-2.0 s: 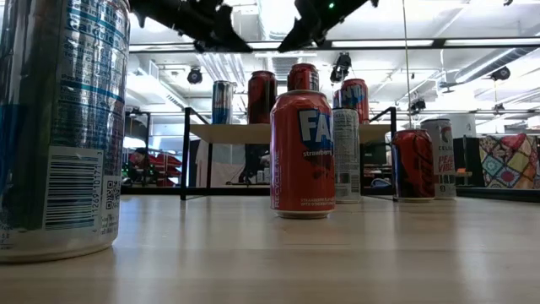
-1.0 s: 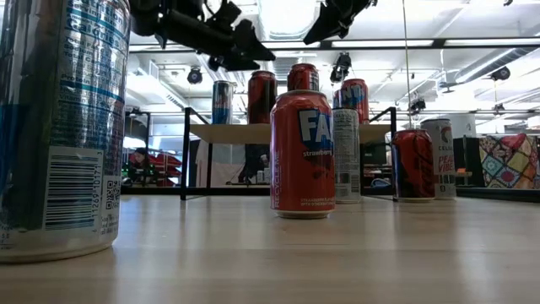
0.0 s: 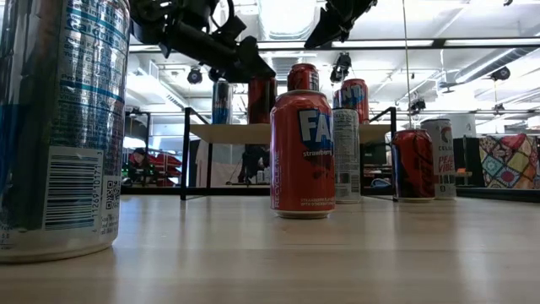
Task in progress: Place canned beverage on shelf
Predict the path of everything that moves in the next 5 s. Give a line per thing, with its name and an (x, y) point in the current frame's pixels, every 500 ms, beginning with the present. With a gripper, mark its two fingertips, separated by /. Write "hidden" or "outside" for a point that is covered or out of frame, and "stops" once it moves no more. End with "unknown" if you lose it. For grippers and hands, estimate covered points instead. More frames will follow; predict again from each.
robot's left gripper: (258, 80)/(272, 76) (258, 81)/(271, 77) (255, 74)/(267, 70) (250, 58)/(261, 54) (235, 43)/(238, 34) (217, 37)/(219, 27) (211, 36)/(214, 25) (212, 34)/(214, 23) (221, 39)/(225, 27) (236, 63)/(251, 55) (226, 71)/(244, 61)
robot's right gripper: (305, 48)/(305, 48) (305, 48)/(305, 48) (307, 50)/(307, 50) (309, 45)/(309, 45) (291, 43)/(291, 43) (274, 57)/(274, 57) (264, 70)/(264, 70) (261, 72)/(261, 72) (257, 61)/(257, 62) (276, 64)/(276, 65) (276, 65)/(277, 65)

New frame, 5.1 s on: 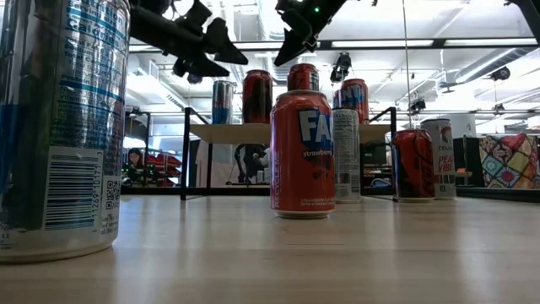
robot's left gripper: (228, 73)/(245, 63) (242, 88)/(259, 83) (246, 97)/(265, 93) (250, 101)/(268, 97) (251, 101)/(266, 97) (247, 96)/(261, 92) (247, 99)/(261, 93) (243, 106)/(260, 100) (230, 89)/(246, 82) (214, 55)/(229, 45) (206, 38)/(220, 26)
robot's right gripper: (276, 65)/(277, 65) (276, 65)/(276, 65) (277, 66)/(277, 66) (277, 66)/(277, 66) (278, 66)/(278, 66) (279, 67)/(279, 67) (279, 67)/(279, 67) (279, 67)/(279, 67) (280, 64)/(280, 64) (303, 46)/(303, 46) (332, 68)/(332, 68)

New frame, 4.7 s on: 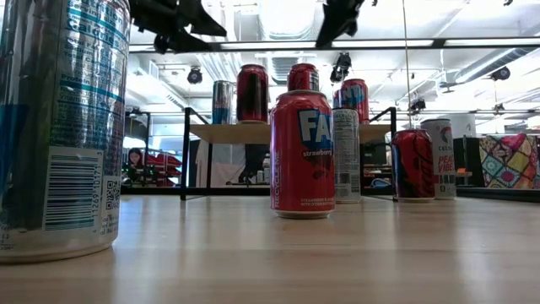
red cola can: (303, 93) (303, 93) (303, 93) (303, 93) (303, 93) (305, 93) (309, 93) (319, 92) (327, 92) stops
robot's left gripper: (210, 47)/(224, 35) (204, 35)/(218, 22) stops
robot's right gripper: (317, 49)/(318, 49) (334, 82)/(334, 82) (329, 62)/(329, 62) (301, 56)/(301, 56) (304, 67)/(304, 67) (308, 71)/(308, 71) (313, 72)/(313, 72) (321, 72)/(321, 72) (330, 69)/(330, 69) (325, 69)/(325, 69) (320, 39)/(320, 39)

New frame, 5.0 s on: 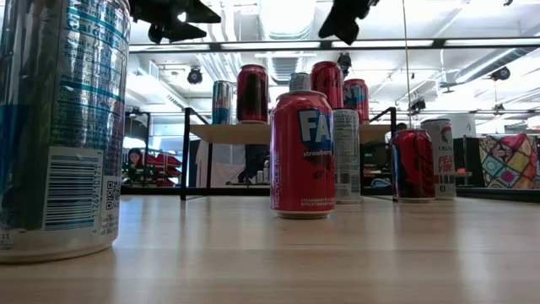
robot's left gripper: (205, 34)/(218, 22) (205, 34)/(218, 22) (205, 34)/(218, 22) (205, 34)/(218, 22) (205, 34)/(218, 22) (205, 34)/(218, 22) (208, 31)/(220, 17) (209, 25)/(220, 9) (211, 24)/(221, 5) (217, 17)/outside (217, 17)/outside
robot's right gripper: (320, 39)/(320, 39) (322, 74)/(322, 75) (319, 65)/(319, 65) (314, 65)/(314, 65) (320, 72)/(320, 72) (321, 71)/(321, 72) (322, 51)/(322, 51) (345, 35)/(345, 35) (371, 68)/(371, 68) (351, 92)/(351, 92) (340, 94)/(357, 99)

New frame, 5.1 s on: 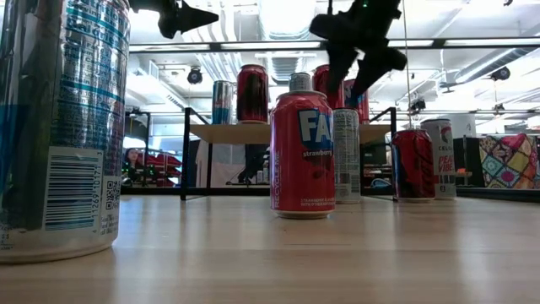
slim white can with palm tree: (344, 156) (346, 156) (347, 156) (347, 156) (345, 156) (340, 146) (321, 94) (302, 42) (287, 1) (290, 12) (292, 45)
robot's right gripper: (333, 94)/(352, 100) (325, 107)/(353, 112) (323, 113)/(352, 116) (328, 107)/(359, 110) (328, 134)/(358, 133) (333, 136)/(354, 135) (326, 86)/(346, 93) (316, 0)/(332, 20) outside outside (292, 29)/(304, 35)

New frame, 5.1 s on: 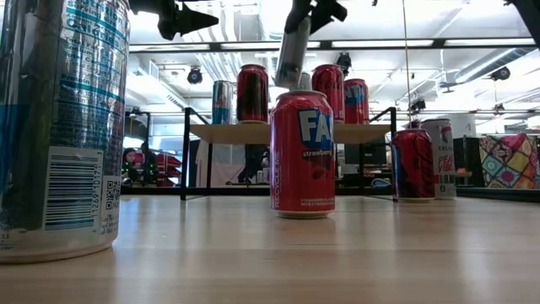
slim white can with palm tree: (293, 51) (294, 65) (292, 74) (293, 77) (292, 80) (294, 87) stops
robot's right gripper: (290, 33)/(302, 39) (289, 53)/(300, 56) (287, 61)/(298, 64) (288, 64)/(299, 67) (287, 66)/(298, 68) (288, 73)/(299, 75) (286, 75)/(299, 77) (285, 74)/(300, 77) (282, 68)/(298, 72) (278, 42)/(291, 47) (290, 45)/(297, 50)

